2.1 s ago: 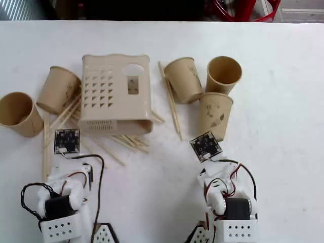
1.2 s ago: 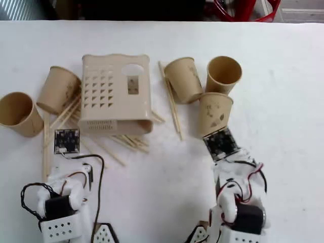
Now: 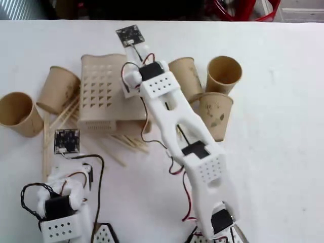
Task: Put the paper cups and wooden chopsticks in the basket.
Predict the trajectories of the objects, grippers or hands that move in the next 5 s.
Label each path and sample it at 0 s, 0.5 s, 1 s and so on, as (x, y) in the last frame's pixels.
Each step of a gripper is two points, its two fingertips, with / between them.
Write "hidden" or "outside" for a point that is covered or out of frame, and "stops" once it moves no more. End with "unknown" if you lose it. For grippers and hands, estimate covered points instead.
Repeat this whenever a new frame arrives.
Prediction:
beige plastic basket: (115, 95) (115, 99) (115, 92) (118, 81) (130, 94) (142, 117) (153, 139) (156, 138) (149, 138) (141, 140) (140, 140)
brown paper cup: (58, 90) (58, 90) (46, 93) (50, 92) stops
wooden chopstick: (70, 113) (70, 113) (45, 137) stops
left gripper: (68, 153)/(74, 153) (68, 153)/(74, 153) (68, 153)/(74, 153) (68, 153)/(74, 153) (68, 153)/(74, 153) (68, 153)/(74, 153) (68, 153)/(74, 153) (68, 153)/(74, 153) (68, 153)/(74, 153) (61, 151)/(67, 151) (41, 145)/(50, 145)
right gripper: (134, 79)/(152, 72) (137, 81)/(152, 75) (140, 70)/(153, 66) (160, 47)/(176, 45) (176, 58)/(191, 58) (182, 87)/(194, 86) (188, 117)/(197, 115) (189, 123)/(204, 120) (184, 119)/(194, 117) (175, 120)/(185, 116) (175, 121)/(185, 117)

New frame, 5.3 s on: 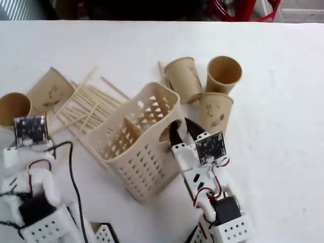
beige plastic basket: (140, 141) (141, 159) (141, 160) (141, 158) (144, 153) (147, 146) (150, 142) (151, 139) (152, 135) (151, 133) (151, 131)
brown paper cup: (50, 92) (50, 92) (50, 92) (50, 92) (50, 92) (50, 92) (50, 92) (50, 92) (47, 91) (41, 88) (34, 87)
left gripper: (29, 142)/(39, 141) (82, 126)/(109, 139) (68, 116)/(107, 131) (83, 113)/(112, 135) (95, 127)/(121, 144) (104, 131)/(118, 141) (110, 129)/(117, 135) (111, 121)/(118, 127) (111, 117)/(118, 123) (112, 116)/(119, 122) (112, 112)/(119, 118)
right gripper: (175, 121)/(184, 118) (167, 133)/(178, 131) (166, 137)/(177, 135) (166, 137)/(178, 135) (170, 137)/(182, 134) (177, 138)/(190, 130) (181, 142)/(197, 129) (183, 146)/(206, 127) (185, 145)/(212, 124) (185, 143)/(204, 128) (186, 142)/(214, 122)

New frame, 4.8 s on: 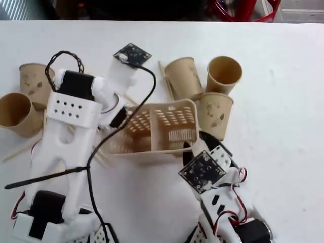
beige plastic basket: (150, 133) (149, 129) (147, 130) (152, 135) (162, 140) (167, 139) (167, 139) (167, 138) (166, 138) (161, 139) (160, 140)
left gripper: (112, 115)/(119, 121) (108, 107)/(115, 112) (106, 107)/(114, 111) (112, 114)/(121, 119) (123, 121)/(132, 129) (128, 119)/(137, 126) (128, 118)/(137, 126) (128, 118)/(137, 125) (127, 117)/(136, 124) (122, 117)/(131, 124) (117, 115)/(127, 123)
right gripper: (186, 142)/(199, 131) (174, 150)/(187, 140) (192, 140)/(196, 137) (212, 123)/(222, 118) (218, 112)/(236, 103) (222, 106)/(233, 102) (216, 109)/(227, 105) (210, 113)/(221, 107) (204, 116)/(215, 109) (199, 116)/(210, 110) (197, 116)/(209, 110)

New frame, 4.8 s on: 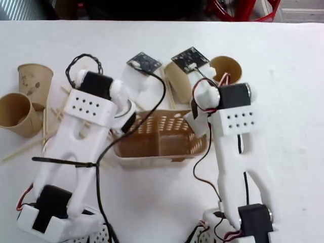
brown paper cup: (223, 77) (223, 77) (223, 77) (223, 77) (223, 77) (223, 77) (223, 77) (221, 74) (221, 75) (227, 74) (245, 75)
left gripper: (119, 116)/(128, 123) (113, 113)/(127, 123) (107, 110)/(127, 123) (98, 97)/(127, 113) (72, 96)/(102, 106) (47, 106)/(80, 104) (47, 112)/(81, 107) stops
right gripper: (196, 116)/(208, 110) (198, 116)/(211, 109) (199, 116)/(214, 108) (206, 112)/(224, 102) (225, 119)/(248, 106) (237, 84)/(258, 80) (230, 78)/(250, 77) (229, 76)/(244, 76) (230, 71)/(244, 71) (236, 77)/(245, 77) (259, 72)/(268, 74)

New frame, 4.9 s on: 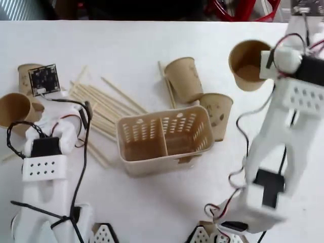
brown paper cup: (251, 65) (219, 113) (193, 135) (183, 125) (185, 133) (185, 133) (181, 133) stops
brown paper cup: (215, 116) (215, 116) (215, 116) (215, 116) (215, 116) (215, 116) (215, 116) (215, 116) (218, 130) (221, 142) (223, 144)
right gripper: (265, 65)/(273, 66) (238, 102)/(246, 102) (214, 119)/(222, 118) (200, 107)/(209, 105) (202, 117)/(211, 113) (206, 115)/(228, 107) (229, 109)/(253, 107) (220, 95)/(240, 95) (222, 108)/(242, 109) (229, 119)/(247, 121) (242, 126)/(257, 129)

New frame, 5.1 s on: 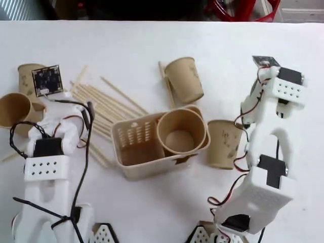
brown paper cup: (224, 144) (223, 144) (226, 136) (242, 102) (208, 105) (189, 116) (183, 127) (181, 130) stops
right gripper: (245, 127)/(260, 131) (229, 124)/(244, 128) (235, 119)/(245, 122) (256, 93)/(264, 95) (229, 92)/(238, 94) (207, 101)/(217, 100) (204, 110)/(242, 105) (227, 109)/(280, 101) (234, 113)/(282, 104) (202, 107)/(238, 95) (191, 95)/(230, 81)

